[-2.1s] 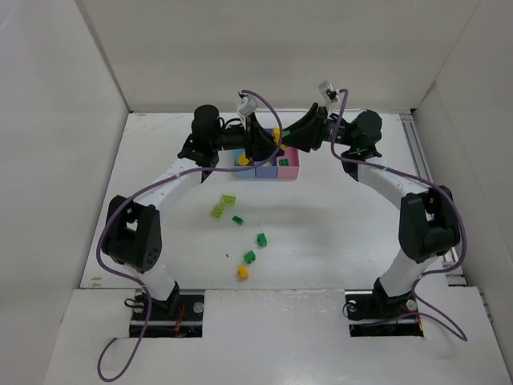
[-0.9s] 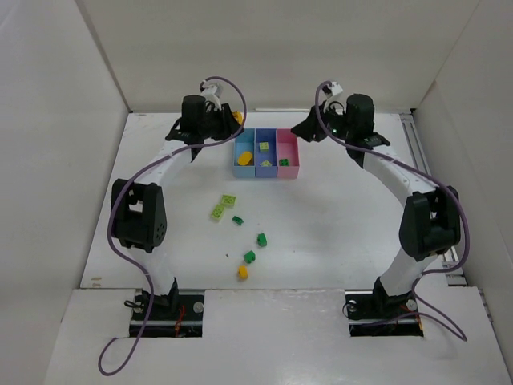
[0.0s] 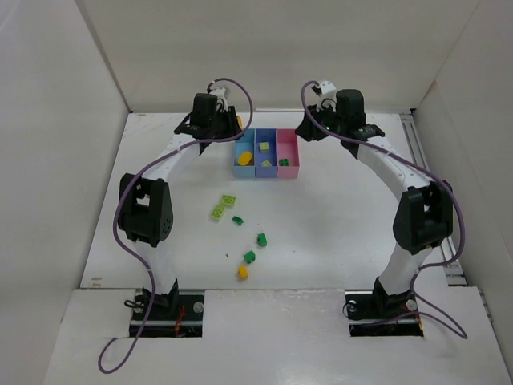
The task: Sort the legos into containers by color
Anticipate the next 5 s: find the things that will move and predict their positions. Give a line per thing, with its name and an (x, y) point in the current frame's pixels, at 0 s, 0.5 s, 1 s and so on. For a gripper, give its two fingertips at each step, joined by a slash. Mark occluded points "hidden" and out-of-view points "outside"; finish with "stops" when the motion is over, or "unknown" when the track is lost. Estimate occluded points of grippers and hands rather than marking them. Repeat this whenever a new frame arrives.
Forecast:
yellow curved lego brick: (239, 122) (241, 123) (244, 123) (249, 123) (257, 122) (252, 129) (248, 149) stops
robot's left gripper: (236, 134)/(242, 133) (238, 135)/(245, 134) (240, 134)/(247, 134) (244, 133)/(251, 133) (254, 133)/(261, 133) (247, 137)/(254, 137) (237, 142)/(255, 141) (223, 148)/(249, 145) (217, 164)/(243, 162) (257, 210)/(283, 220) (253, 237)/(278, 242)
robot's right gripper: (296, 131)/(303, 128) (297, 131)/(305, 128) (297, 132)/(305, 129) (297, 132)/(305, 129) (302, 136)/(310, 132) (303, 135)/(311, 132) (301, 133)/(309, 130) (281, 144)/(288, 140) (277, 150)/(293, 142) (297, 156)/(321, 147) (327, 177)/(355, 172)

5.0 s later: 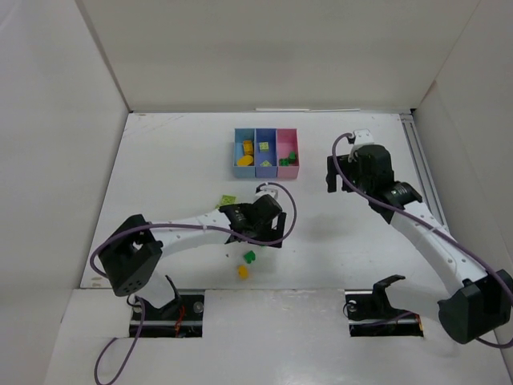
dark green lego brick: (261, 239) hidden hidden hidden hidden hidden (282, 144) stops
robot's left gripper: (254, 238)/(279, 242) (256, 241)/(268, 242) (266, 225)/(272, 226) (260, 151)/(266, 151) (284, 146)/(291, 146) (270, 150)/(295, 151) (223, 189)/(251, 182) (214, 215)/(240, 205) (210, 218)/(237, 207) (216, 216)/(243, 206) (225, 196)/(252, 187)
robot's right gripper: (328, 177)/(356, 173) (336, 185)/(364, 181) (339, 185)/(368, 182) (334, 176)/(362, 173) (337, 164)/(365, 162) (325, 176)/(351, 167) (262, 252)/(269, 224) (253, 268)/(256, 241) (247, 261)/(247, 249) (256, 249)/(258, 238) (292, 156)/(299, 148)

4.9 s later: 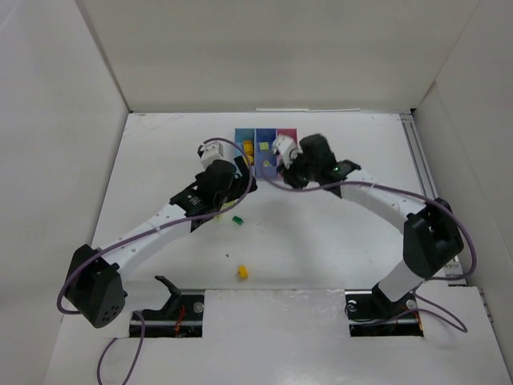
robot's left gripper: (228, 189)/(254, 179) (221, 191)/(247, 183) (221, 196)/(248, 188) (221, 196)/(248, 188) (221, 197)/(247, 189) (224, 200)/(251, 192) (232, 214)/(251, 210) (233, 222)/(246, 220) (237, 220)/(241, 220) (250, 188)/(253, 187) (287, 133)/(291, 133)
robot's right gripper: (284, 182)/(290, 174) (287, 143)/(294, 136) (287, 146)/(294, 139) (288, 146)/(295, 139) (285, 148)/(298, 136) (296, 154)/(318, 139) (310, 159)/(335, 147) (311, 159)/(335, 147) (312, 160)/(337, 149) (322, 158)/(348, 149) (343, 158)/(371, 154)

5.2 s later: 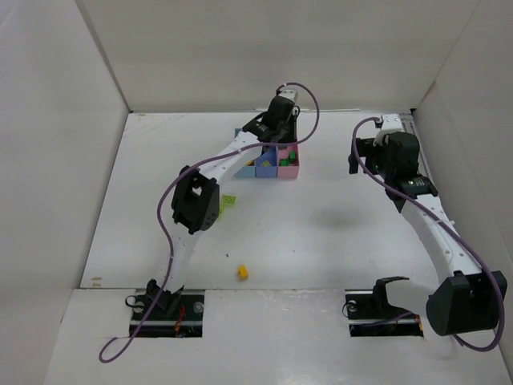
small yellow lego brick: (243, 272) (243, 272) (243, 272) (243, 272) hidden hidden hidden hidden hidden (245, 159) (245, 159)
robot's left gripper: (291, 136)/(294, 136) (280, 142)/(301, 143) (237, 158)/(266, 156) (181, 213)/(207, 194) (178, 217)/(203, 197) (180, 216)/(204, 197) (180, 212)/(204, 194) (189, 206)/(214, 191) (195, 208)/(220, 194) (202, 213)/(225, 200) (205, 221)/(227, 211)
robot's right gripper: (349, 157)/(378, 155) (350, 161)/(378, 158) (290, 196)/(312, 179) (241, 278)/(253, 251) (235, 279)/(246, 263) (241, 271)/(245, 265) (254, 180)/(260, 176) (258, 148)/(263, 144) (245, 148)/(250, 144) (240, 158)/(256, 143) (248, 153)/(266, 137)

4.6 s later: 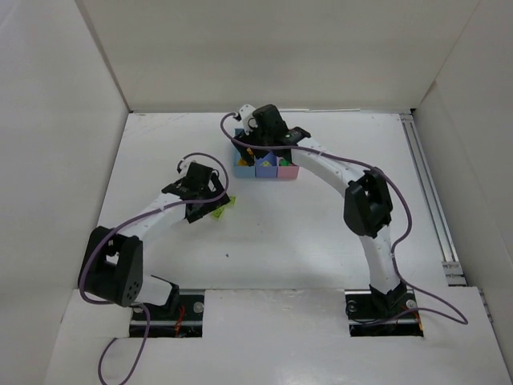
long lime lego brick: (217, 212) (217, 212) (217, 213) hidden hidden (267, 151) (265, 148) (265, 148) (265, 148) (265, 148) hidden
robot's left gripper: (202, 214)/(225, 202) (206, 221)/(226, 212) (212, 215)/(221, 212) (223, 201)/(230, 198) (261, 136)/(268, 135) (259, 142)/(278, 140) (193, 183)/(220, 169) (173, 215)/(197, 195) (171, 218)/(197, 199) (171, 215)/(197, 197) (174, 213)/(199, 194)
robot's right gripper: (242, 158)/(258, 143) (251, 157)/(268, 142) (255, 163)/(273, 148) (283, 146)/(306, 135) (331, 151)/(358, 148) (336, 153)/(364, 149) (264, 198)/(281, 176) (224, 210)/(228, 184) (221, 211)/(224, 187) (226, 205)/(228, 193) (232, 196)/(234, 187)

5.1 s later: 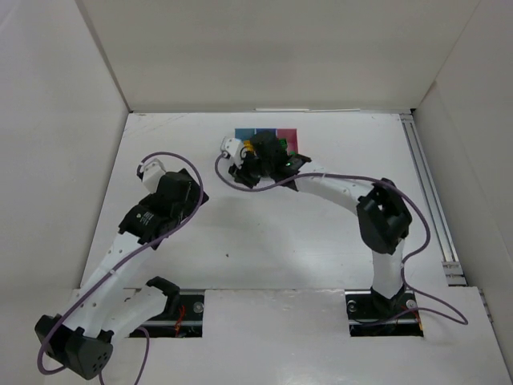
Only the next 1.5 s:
robot's left gripper: (175, 212)/(201, 193) (181, 201)/(207, 184) (182, 192)/(208, 176) (181, 183)/(206, 167)
robot's right gripper: (235, 180)/(239, 171) (262, 164)/(269, 154) (283, 149)/(303, 131) (334, 162)/(363, 153)

